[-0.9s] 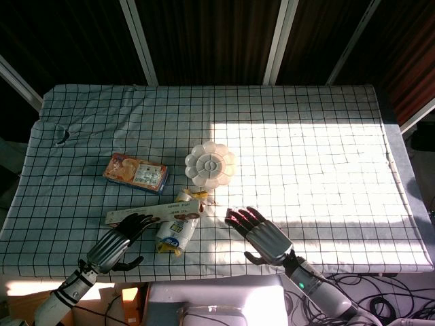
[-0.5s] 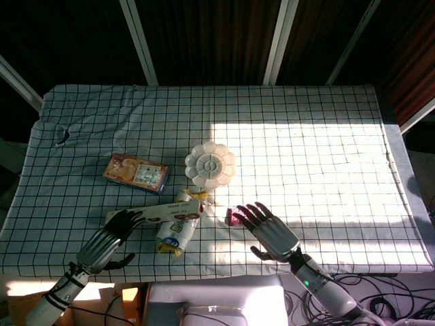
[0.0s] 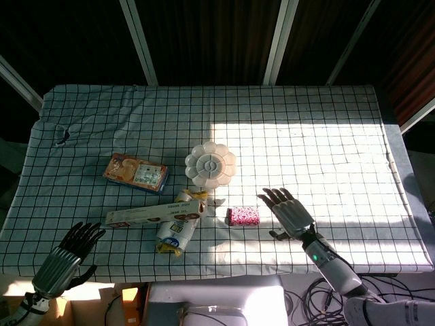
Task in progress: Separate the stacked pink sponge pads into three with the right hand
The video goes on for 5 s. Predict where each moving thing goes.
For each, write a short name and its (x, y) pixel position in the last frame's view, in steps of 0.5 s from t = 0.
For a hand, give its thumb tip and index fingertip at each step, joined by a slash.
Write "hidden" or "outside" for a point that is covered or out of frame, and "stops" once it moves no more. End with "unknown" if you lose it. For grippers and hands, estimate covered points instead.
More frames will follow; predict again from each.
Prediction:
pink sponge pad: (244, 216) (244, 216) (244, 216) (244, 216) (244, 216) (246, 214) (257, 207) (272, 202) stops
left robot hand: (96, 266)/(105, 231) (94, 271)/(105, 236) (90, 269)/(100, 234) (90, 270)/(101, 235) (89, 273)/(101, 237) (88, 273)/(99, 237) (89, 272)/(100, 237) (90, 272)/(101, 236) (91, 271)/(102, 236) (89, 272)/(100, 236) (87, 272)/(98, 236)
right robot hand: (270, 232)/(258, 196) (257, 229)/(247, 194) (254, 229)/(245, 199) (251, 229)/(243, 201) (249, 229)/(243, 203) (250, 227)/(245, 202) (261, 219)/(256, 195) (274, 215)/(270, 190) (264, 225)/(256, 190) (251, 230)/(242, 196) (249, 230)/(242, 202)

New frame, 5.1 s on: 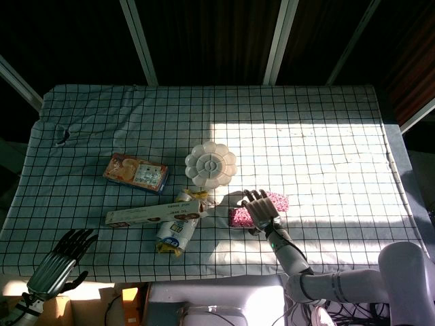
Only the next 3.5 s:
pink sponge pad: (244, 217) (244, 217) (246, 217) (250, 216) (265, 226) (276, 234) stops
left robot hand: (87, 272)/(98, 236) (85, 272)/(96, 235) (84, 272)/(95, 236) (85, 272)/(96, 236) (88, 272)/(99, 236) (88, 272)/(100, 236) (83, 269)/(91, 233) (71, 261)/(74, 224)
right robot hand: (249, 230)/(243, 203) (248, 229)/(243, 203) (249, 228)/(244, 204) (252, 226)/(246, 203) (270, 235)/(263, 213) (284, 244)/(276, 219) (307, 245)/(300, 208) (361, 252)/(370, 210)

